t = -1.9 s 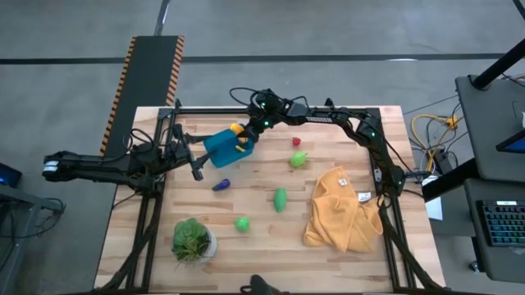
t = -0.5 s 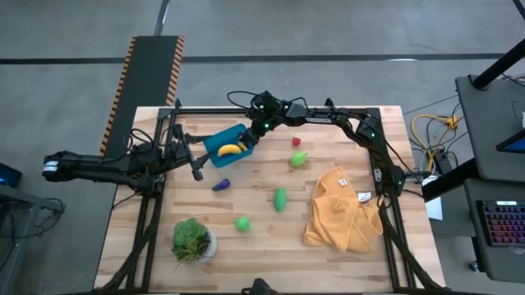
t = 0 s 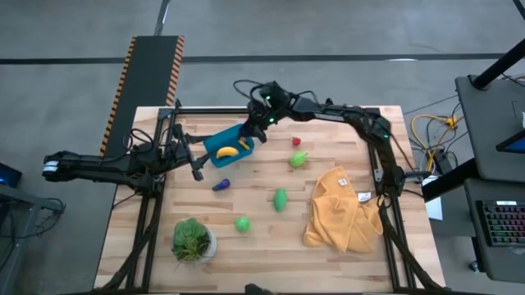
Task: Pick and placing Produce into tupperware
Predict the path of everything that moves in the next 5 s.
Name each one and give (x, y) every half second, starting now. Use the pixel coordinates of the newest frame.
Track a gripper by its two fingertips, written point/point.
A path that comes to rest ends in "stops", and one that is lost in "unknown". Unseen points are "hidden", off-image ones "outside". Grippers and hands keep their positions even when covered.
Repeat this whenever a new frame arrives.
robot's right gripper: (239, 136)/(238, 131) (274, 130)/(273, 124) (311, 142)/(311, 137) (321, 140)/(321, 136) (318, 137)/(319, 133) (316, 141)/(317, 132) (312, 152)/(313, 134) (308, 158)/(308, 141) (306, 156)/(306, 138) (307, 159)/(306, 142) (306, 165)/(303, 148)

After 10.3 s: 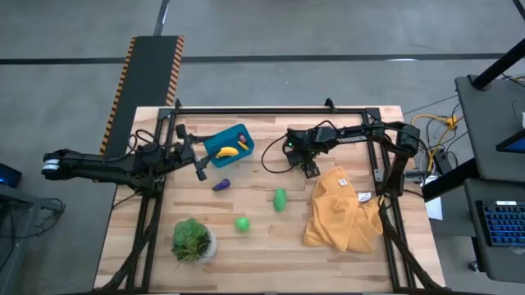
light green toy lime: hidden hidden hidden (266, 149) (250, 147) (236, 141) (234, 139) (233, 139) (231, 140) (232, 139) (234, 143)
robot's right gripper: (301, 165)/(298, 155) (298, 163)/(296, 153) (290, 160)/(287, 150) (270, 156)/(268, 146) (251, 153)/(248, 143) (234, 148)/(231, 138) (234, 146)/(232, 135) stops

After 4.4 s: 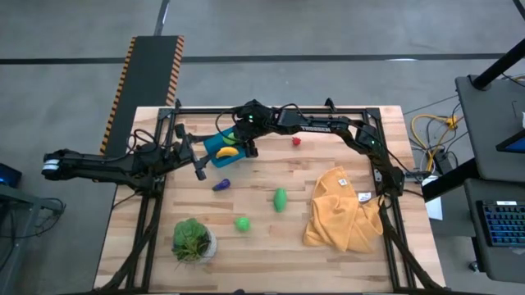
robot's right gripper: (232, 143)/(231, 134) (232, 144)/(230, 133) (232, 144)/(230, 133) (231, 139)/(230, 127) (248, 123)/(248, 112) (271, 121)/(272, 110) (291, 136)/(293, 127) (293, 142)/(294, 133) stops

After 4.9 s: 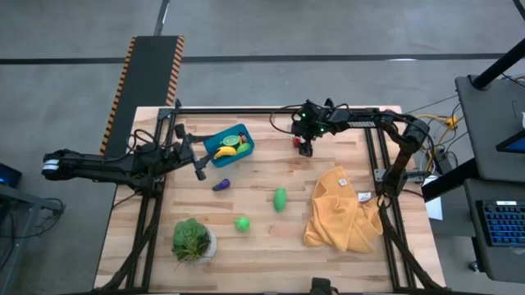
red toy strawberry: (296, 141) (296, 141) (296, 141) (296, 141) (296, 142) (295, 140) (284, 137) (272, 138) (266, 138) (256, 134) (241, 129)
robot's right gripper: (294, 146)/(295, 134) (294, 149)/(296, 138) (293, 148)/(294, 137) (293, 147)/(294, 138) (293, 145)/(294, 140) (292, 145)/(293, 139) (282, 139)/(282, 133) (271, 142)/(269, 138) (265, 143)/(263, 138) (254, 139)/(254, 133) (238, 133)/(238, 128)

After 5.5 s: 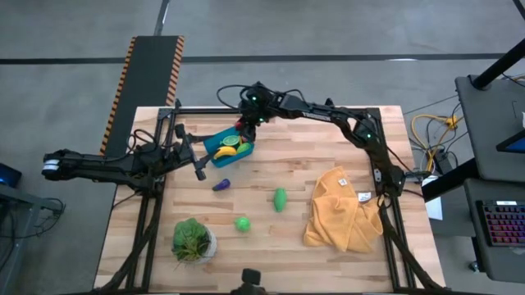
robot's right gripper: (236, 129)/(237, 124) (237, 129)/(239, 124) (237, 129)/(238, 124) (237, 131)/(238, 124) (239, 135)/(240, 129) (259, 151)/(258, 145) (285, 158)/(284, 153) (292, 167)/(291, 163) (283, 171)/(283, 158) (276, 183)/(279, 172) (276, 182)/(286, 174)

